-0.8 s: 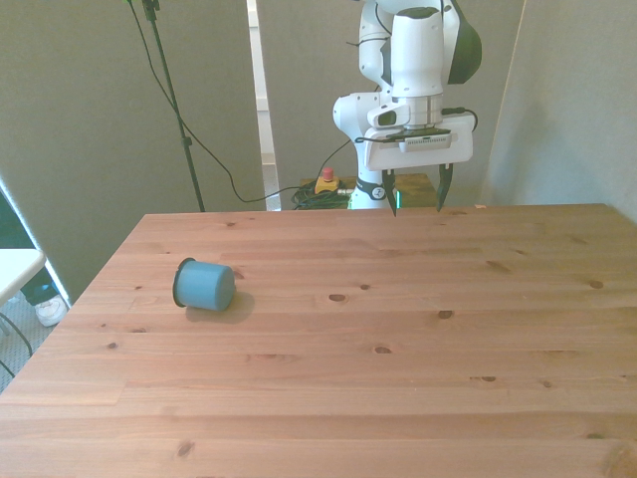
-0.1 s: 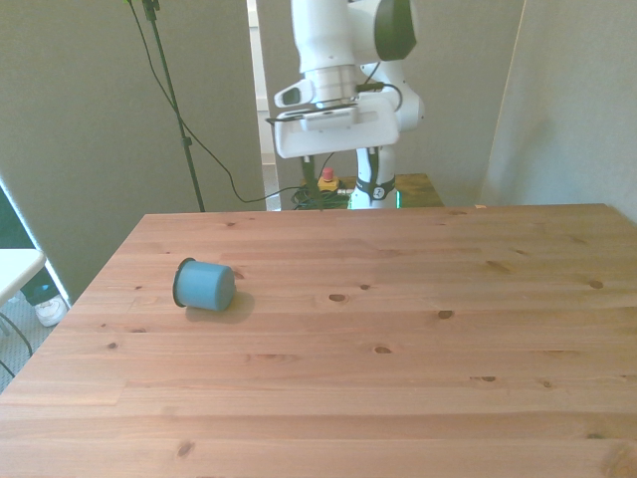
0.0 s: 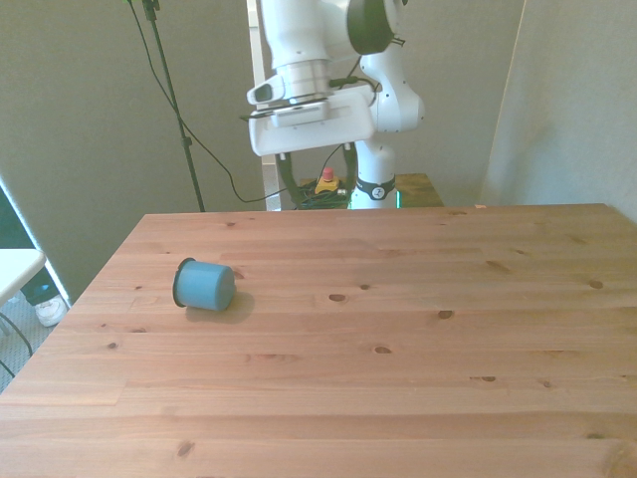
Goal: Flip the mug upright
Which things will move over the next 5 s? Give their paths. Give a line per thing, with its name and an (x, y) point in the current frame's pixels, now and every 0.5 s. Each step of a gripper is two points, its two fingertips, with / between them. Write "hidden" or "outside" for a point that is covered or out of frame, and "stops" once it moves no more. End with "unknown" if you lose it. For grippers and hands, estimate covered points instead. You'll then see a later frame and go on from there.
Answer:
blue enamel mug: (204, 285) (204, 285) (204, 285) (204, 285) (204, 285) (204, 285) (207, 285) (210, 285) (213, 285) (218, 284) (218, 281)
gripper: (307, 205)/(352, 200) (235, 214)/(278, 208) (167, 232)/(205, 223) (150, 238)/(185, 228) (164, 274)/(196, 261) (187, 283)/(217, 265) (205, 288)/(233, 268) (215, 280)/(242, 257) (216, 280)/(241, 257) (217, 275)/(235, 258) (221, 271)/(229, 263)

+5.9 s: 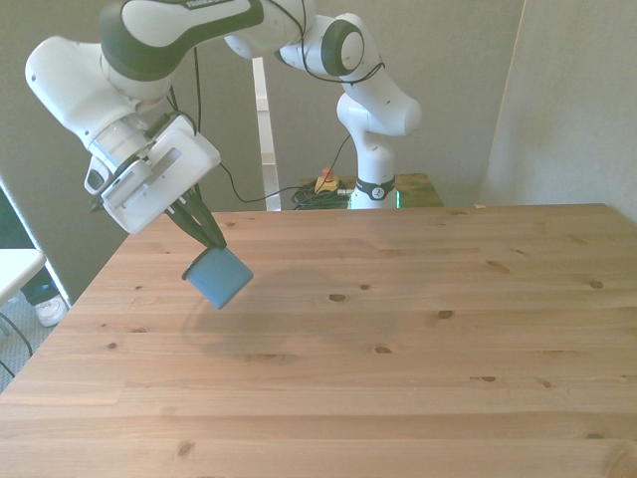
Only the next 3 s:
blue enamel mug: (218, 276) (233, 274) (238, 292) (236, 308) (234, 311) stops
gripper: (219, 246)/(219, 246) (234, 244)/(234, 244) (245, 265)/(245, 265) (256, 289)/(256, 289) (257, 298)/(257, 298) (241, 285)/(259, 287) (253, 225)/(288, 226)

